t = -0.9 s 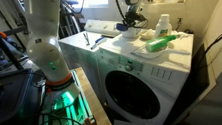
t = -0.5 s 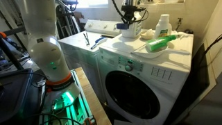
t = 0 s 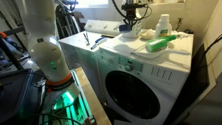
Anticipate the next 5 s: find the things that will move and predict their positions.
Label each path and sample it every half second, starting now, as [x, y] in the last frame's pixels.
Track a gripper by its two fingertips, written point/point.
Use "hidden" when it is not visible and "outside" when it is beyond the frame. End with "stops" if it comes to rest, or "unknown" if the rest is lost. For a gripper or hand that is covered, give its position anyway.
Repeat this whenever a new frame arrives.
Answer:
blue plastic cup: [125, 28] [124, 28] [121, 28] [121, 28] [116, 25] [117, 26] [117, 28] [117, 30] [117, 32] [117, 34] [117, 35]
gripper: [131, 31]/[131, 31] [131, 29]/[130, 29] [128, 27]/[127, 28] [128, 27]/[127, 27] [121, 22]/[121, 22] [121, 21]/[121, 22] [121, 25]/[121, 26] [122, 25]/[121, 25] [119, 28]/[119, 29] [119, 29]/[119, 30] [119, 28]/[118, 34]

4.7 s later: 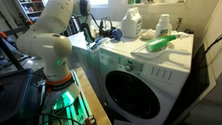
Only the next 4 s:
gripper: [119, 29]/[119, 32] [118, 27]/[118, 35] [120, 27]/[118, 36] [120, 27]/[118, 35] [121, 25]/[118, 33] [121, 29]/[118, 35] [119, 26]/[114, 31] [115, 25]/[110, 29] [113, 22]/[108, 25]

